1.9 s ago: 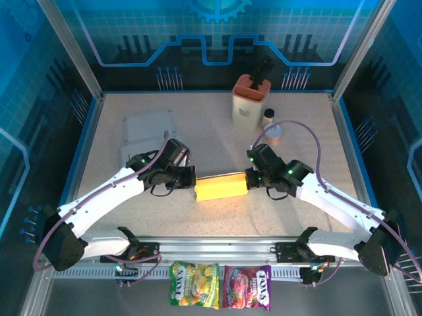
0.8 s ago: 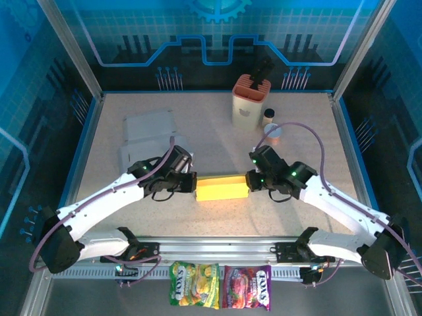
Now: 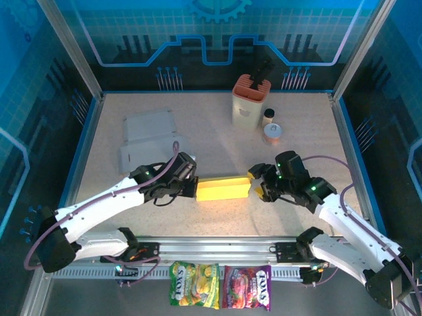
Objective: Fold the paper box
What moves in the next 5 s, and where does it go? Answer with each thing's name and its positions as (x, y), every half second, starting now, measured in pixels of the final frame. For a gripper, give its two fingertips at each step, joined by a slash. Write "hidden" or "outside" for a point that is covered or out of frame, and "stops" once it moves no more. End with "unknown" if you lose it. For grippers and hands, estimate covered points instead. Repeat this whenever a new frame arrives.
yellow paper box: (223, 188) (223, 188) (223, 188) (222, 188) (222, 189) (222, 189) (226, 191) (234, 194) (238, 198) (239, 199) (259, 191)
robot's left gripper: (194, 187)/(194, 187) (194, 187)/(194, 187) (192, 189)/(195, 189) (188, 180)/(195, 177) (191, 188)/(196, 186) (193, 188)/(196, 187) (196, 188)/(197, 188) (207, 200)/(209, 200) (209, 207)/(214, 207) (208, 203)/(215, 201) (227, 201)/(229, 200)
robot's right gripper: (250, 174)/(255, 188) (248, 176)/(251, 187) (249, 180)/(251, 186) (250, 181)/(252, 186) (249, 181)/(251, 186) (249, 182)/(252, 188) (250, 183)/(253, 189) (263, 194)/(266, 198) (266, 200)/(273, 208) (263, 196)/(274, 203) (272, 179)/(283, 186)

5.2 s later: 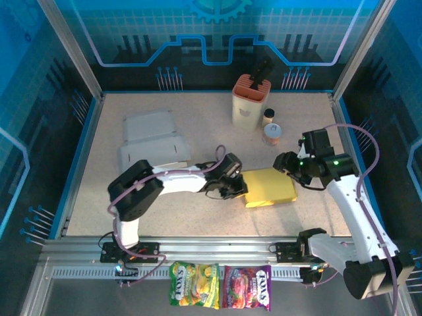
yellow paper box: (269, 188) (294, 171) stops
white paper box blank: (153, 144) (153, 144) (153, 144) (153, 144) (153, 144) (154, 144) (157, 147) (177, 154) (200, 161) stops
robot's left gripper: (244, 193)/(245, 193) (269, 176)/(272, 175) (242, 173)/(248, 171) (160, 150)/(165, 145) (168, 163)/(172, 160) (201, 168)/(205, 165) (153, 154)/(157, 150) (183, 173)/(186, 170) (199, 159)/(201, 153) (167, 161)/(170, 157) (170, 168)/(173, 164)
robot's right gripper: (276, 166)/(288, 173) (281, 162)/(293, 169) (276, 162)/(287, 169) (246, 168)/(258, 172) (237, 169)/(249, 174) (237, 168)/(247, 175) (238, 171)/(248, 177) (239, 174)/(249, 181) (237, 178)/(246, 186) (218, 183)/(225, 192) (211, 182)/(218, 192)

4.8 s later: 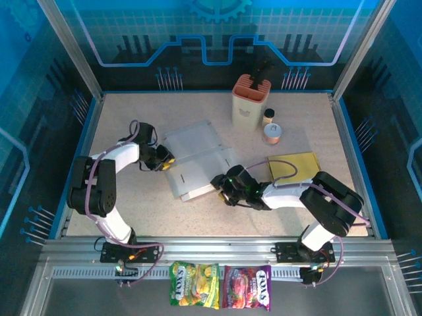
white paper box blank: (200, 161) (200, 161) (200, 160) (202, 158) (205, 150) (228, 132) (218, 129) (218, 130) (221, 133) (223, 136) (229, 156)
robot's left gripper: (170, 165)/(173, 161) (172, 171)/(174, 168) (173, 173)/(176, 170) (173, 173)/(176, 170) (171, 159)/(175, 155) (166, 134)/(172, 132) (176, 169)/(183, 171) (180, 171)/(193, 182) (187, 154)/(199, 163) (197, 157)/(198, 158) (196, 162)/(197, 162)
robot's right gripper: (213, 184)/(220, 193) (210, 179)/(215, 187) (211, 177)/(214, 181) (214, 173)/(216, 175) (214, 160)/(215, 160) (225, 130)/(225, 131) (219, 139)/(219, 139) (218, 135)/(218, 136) (219, 133)/(219, 134) (219, 121)/(225, 132) (231, 102)/(240, 118)

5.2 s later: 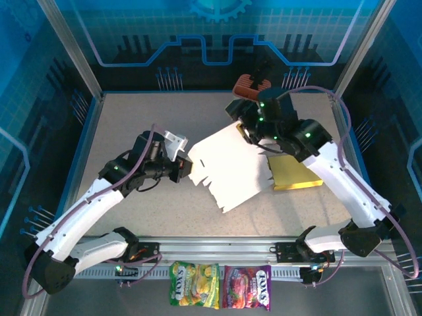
white paper box blank: (231, 163) (221, 173) (220, 171) (223, 171) (219, 165) stops
robot's left gripper: (192, 165)/(193, 166) (185, 169)/(185, 169) (185, 169)/(185, 169) (180, 170)/(187, 174) (160, 158)/(179, 152) (167, 166)/(172, 164) (168, 181)/(171, 180) (178, 182)/(183, 183) (181, 182)/(186, 182) (184, 182)/(190, 183) (189, 177)/(194, 178)
robot's right gripper: (228, 111)/(238, 126) (211, 132)/(219, 144) (209, 137)/(211, 141) (212, 144)/(212, 144) (208, 142)/(209, 142) (206, 149)/(206, 150) stops

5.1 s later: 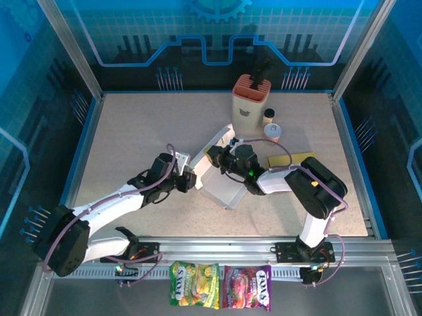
white paper box blank: (220, 168) (223, 167) (224, 167) (225, 167) (226, 167) (226, 167) (227, 167) (217, 155) (216, 151) (215, 157) (215, 160)
robot's left gripper: (190, 176)/(195, 177) (192, 171)/(198, 173) (194, 168)/(200, 169) (195, 167)/(200, 167) (197, 163)/(198, 163) (196, 163)/(196, 163) (197, 161)/(197, 161) (182, 153)/(182, 153) (187, 146)/(188, 146) (187, 152)/(188, 151) (187, 153)/(187, 153)
robot's right gripper: (206, 151)/(206, 151) (208, 148)/(208, 148) (212, 145)/(212, 146) (213, 144)/(213, 145) (214, 143)/(214, 143) (214, 143)/(214, 143) (215, 141)/(214, 146) (235, 102)/(239, 115) (255, 114)/(268, 119) (251, 117)/(265, 120) (243, 117)/(257, 118)

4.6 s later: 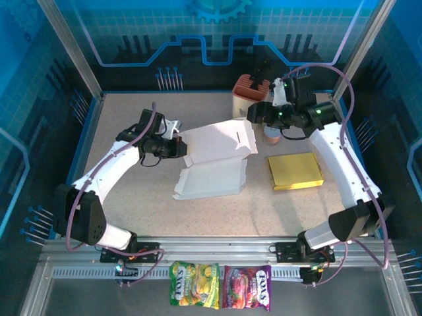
white paper box blank: (215, 159) (215, 160) (215, 161) (216, 155) (216, 153) (215, 153) (215, 151) (215, 144) (215, 140) stops
robot's left gripper: (187, 152)/(187, 152) (187, 153)/(187, 153) (187, 153)/(187, 153) (189, 151)/(189, 151) (189, 149)/(190, 149) (189, 149)/(190, 149) (190, 148)/(190, 148) (190, 144)/(191, 144) stops
robot's right gripper: (249, 116)/(263, 119) (242, 120)/(255, 120) (238, 130)/(252, 129) (256, 136)/(271, 137) (255, 154)/(269, 156) (249, 145)/(263, 147) (242, 136)/(256, 136) (256, 109)/(262, 112) (248, 110)/(252, 112) (239, 111)/(244, 113) (230, 118)/(237, 117)

